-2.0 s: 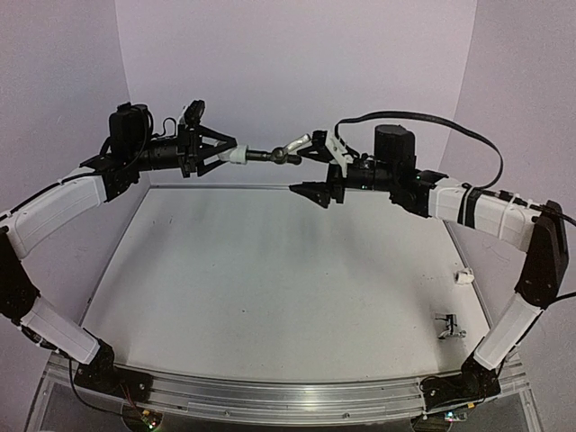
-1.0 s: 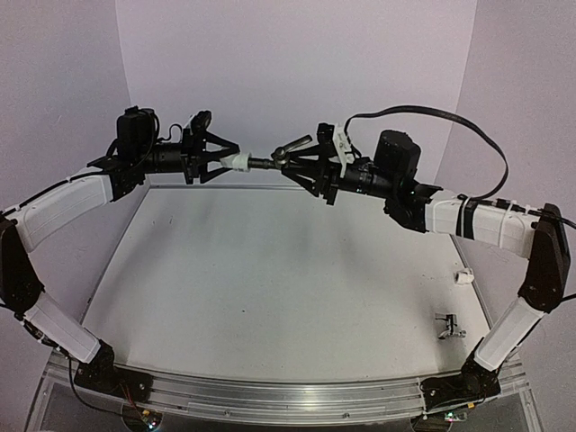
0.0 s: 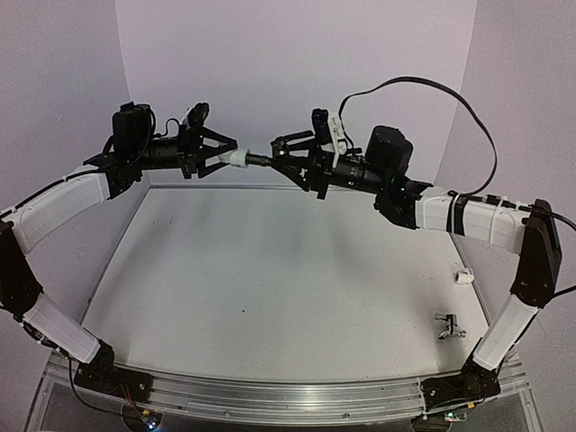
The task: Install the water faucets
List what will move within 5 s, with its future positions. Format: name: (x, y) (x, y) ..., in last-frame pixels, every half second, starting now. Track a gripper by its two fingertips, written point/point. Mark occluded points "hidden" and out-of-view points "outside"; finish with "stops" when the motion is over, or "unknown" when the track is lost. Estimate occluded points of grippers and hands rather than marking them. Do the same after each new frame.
dark metal faucet: (277, 154) (276, 149) (282, 159) (278, 174) (267, 156) (269, 155) (268, 159) (268, 159) (268, 162) (273, 172) (270, 159)
white plastic elbow fitting: (234, 157) (229, 149) (236, 156) (242, 159) (228, 144) (226, 144) (225, 146) (225, 144) (224, 147) stops
left gripper: (238, 144)/(230, 162) (229, 140)/(232, 150) (239, 144)/(239, 166) (243, 149)/(246, 166) (232, 134)/(231, 144) (228, 130)/(222, 150) (228, 133)/(222, 153) (227, 132)/(221, 147) (224, 136)/(226, 154) (230, 140)/(234, 157) (228, 140)/(227, 151)
right gripper: (279, 149)/(271, 164) (274, 149)/(273, 158) (282, 159)/(284, 148) (316, 168)/(316, 144) (309, 156)/(305, 167) (291, 142)/(281, 175) (278, 146)/(273, 164) (267, 148)/(266, 154) (268, 156)/(268, 150) (318, 157)/(322, 136) (325, 148)/(320, 155)

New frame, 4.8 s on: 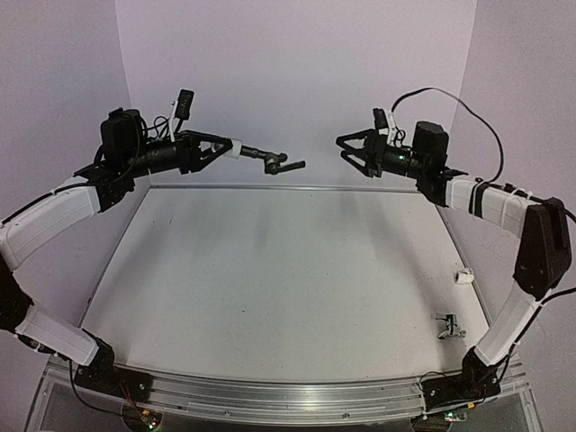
dark metal faucet: (272, 161) (268, 155) (268, 152) (266, 151) (264, 161) (259, 163) (253, 156) (254, 160) (256, 165) (257, 173) (260, 192)
white plastic elbow fitting: (229, 148) (224, 154) (224, 155) (223, 153) (221, 156) (218, 152) (215, 142) (218, 143) (221, 145) (223, 149) (225, 159)
left gripper: (229, 139)/(232, 145) (227, 141)/(219, 159) (227, 142)/(219, 161) (224, 142)/(223, 153) (222, 145)/(223, 160) (220, 141)/(220, 156) (220, 130)/(215, 138) (222, 131)/(217, 141) (224, 132)/(218, 144) (226, 137)/(219, 150) (227, 147)/(222, 162)
right gripper: (341, 154)/(337, 141) (301, 139)/(295, 175) (278, 143)/(275, 164) (268, 146)/(267, 154) (268, 159)/(268, 151) (277, 162)/(274, 161) (290, 154)/(280, 176) (278, 154)/(271, 170) (266, 155)/(263, 164) (267, 162)/(267, 160) (296, 182)/(297, 163)

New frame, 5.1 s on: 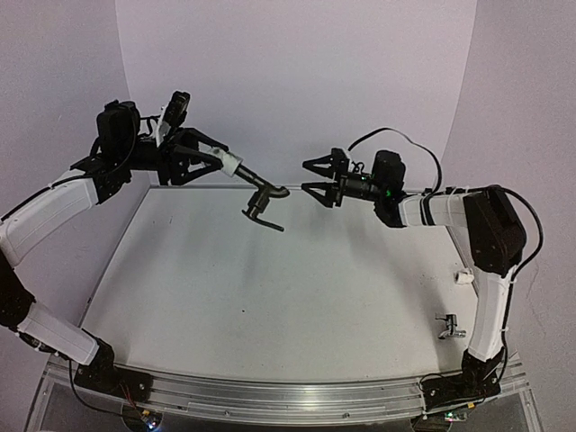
dark metal faucet: (261, 195) (271, 177) (272, 177) (269, 172) (260, 163) (254, 166) (238, 169) (241, 179) (245, 183) (249, 185) (254, 186)
white plastic elbow fitting: (226, 161) (237, 162) (237, 165) (232, 164) (220, 156) (220, 151) (205, 149) (208, 158) (212, 161) (217, 160) (222, 160)
left gripper: (228, 149)/(222, 165) (239, 149)/(229, 165) (239, 152)/(230, 170) (234, 150)/(225, 167) (220, 145)/(223, 161) (215, 138)/(222, 149) (209, 136)/(205, 145) (212, 144)/(203, 159) (217, 146)/(206, 164) (221, 146)/(210, 163) (226, 145)/(215, 163)
right gripper: (301, 186)/(302, 164) (304, 140)/(289, 177) (283, 166)/(273, 209) (271, 172)/(263, 185) (256, 173)/(259, 163) (309, 177)/(311, 157) (291, 155)/(280, 163) (260, 166)/(252, 179) (256, 169)/(248, 185) (270, 165)/(260, 185) (283, 160)/(272, 186)

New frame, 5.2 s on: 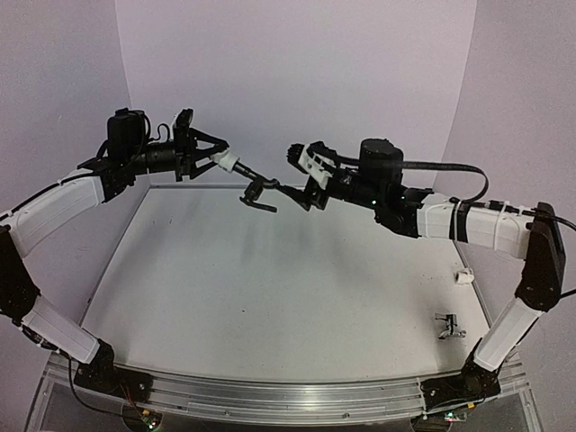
dark metal faucet: (256, 186) (256, 182) (257, 178) (257, 174) (248, 174) (218, 178) (206, 196) (196, 216) (190, 229) stops
white plastic elbow fitting: (224, 159) (224, 159) (224, 159) (222, 157) (211, 161) (181, 178) (173, 199) (167, 223) (164, 237) stops
left gripper: (228, 145)/(217, 163) (228, 145)/(217, 163) (228, 145)/(217, 163) (226, 142)/(215, 161) (215, 147)/(206, 166) (185, 165)/(180, 185) (175, 188)/(173, 206) (167, 213)/(168, 230) (157, 221)/(162, 243) (159, 198)/(160, 230) (185, 174)/(173, 202)
right gripper: (289, 158)/(276, 186) (276, 166)/(266, 187) (263, 173)/(255, 187) (259, 170)/(252, 183) (270, 173)/(259, 189) (304, 200)/(284, 214) (315, 205)/(292, 220) (322, 207)/(299, 223) (330, 209)/(305, 225) (345, 213)/(326, 228) (390, 230)/(395, 244)

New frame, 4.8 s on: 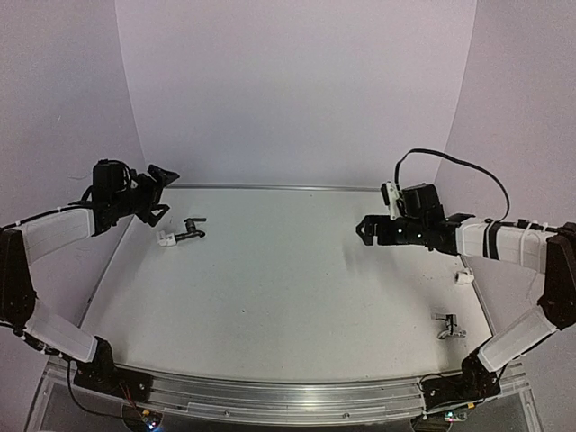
white plastic elbow fitting: (464, 276) (464, 276) (464, 276) (464, 276) (458, 274) (380, 255) (303, 250) (294, 250) (296, 255) (320, 254) hidden
left gripper: (179, 176)/(169, 208) (195, 169)/(181, 191) (198, 173)/(182, 190) (199, 177)/(183, 193) (199, 175)/(183, 192) (224, 196)/(209, 213) (277, 232)/(262, 248) (299, 237)/(283, 252) (304, 246)/(290, 255) (328, 251)/(319, 258) (350, 277)/(339, 292)
right gripper: (364, 220)/(357, 232) (440, 247)/(469, 266) (451, 255)/(480, 282) (453, 257)/(474, 283) (446, 264)/(465, 281) (379, 252)/(381, 266) (313, 249)/(304, 265) (305, 248)/(295, 265) (306, 250)/(297, 265) (364, 249)/(373, 272) (413, 235)/(413, 258)

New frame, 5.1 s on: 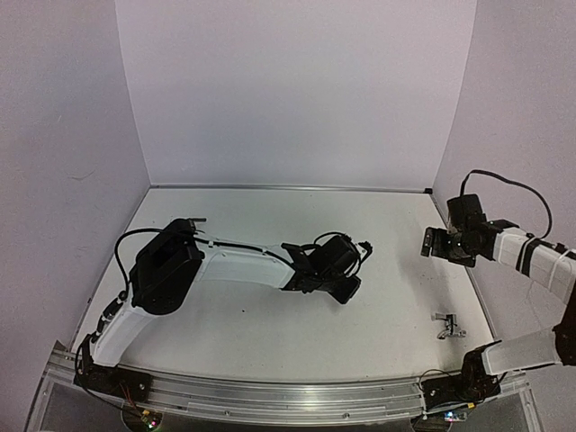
chrome faucet: (449, 328) (449, 328) (449, 328) (449, 328) (448, 328) (442, 328) (441, 330) (434, 335) (402, 273) (365, 204) (318, 158)
left gripper: (356, 284)/(345, 301) (357, 269)/(343, 287) (358, 252)/(341, 272) (350, 251)/(331, 270) (341, 255)/(321, 275) (338, 257)/(318, 276) (336, 255)/(315, 274) (333, 252)/(311, 272) (323, 231)/(308, 244) (311, 205)/(304, 211) (301, 173)/(296, 176)
right gripper: (427, 231)/(423, 254) (432, 259)/(442, 278) (439, 288)/(463, 305) (434, 308)/(461, 320) (424, 313)/(444, 321) (396, 296)/(422, 309) (424, 299)/(450, 308) (431, 324)/(440, 327) (406, 268)/(410, 273) (372, 202)/(373, 210) (324, 158)/(324, 166)

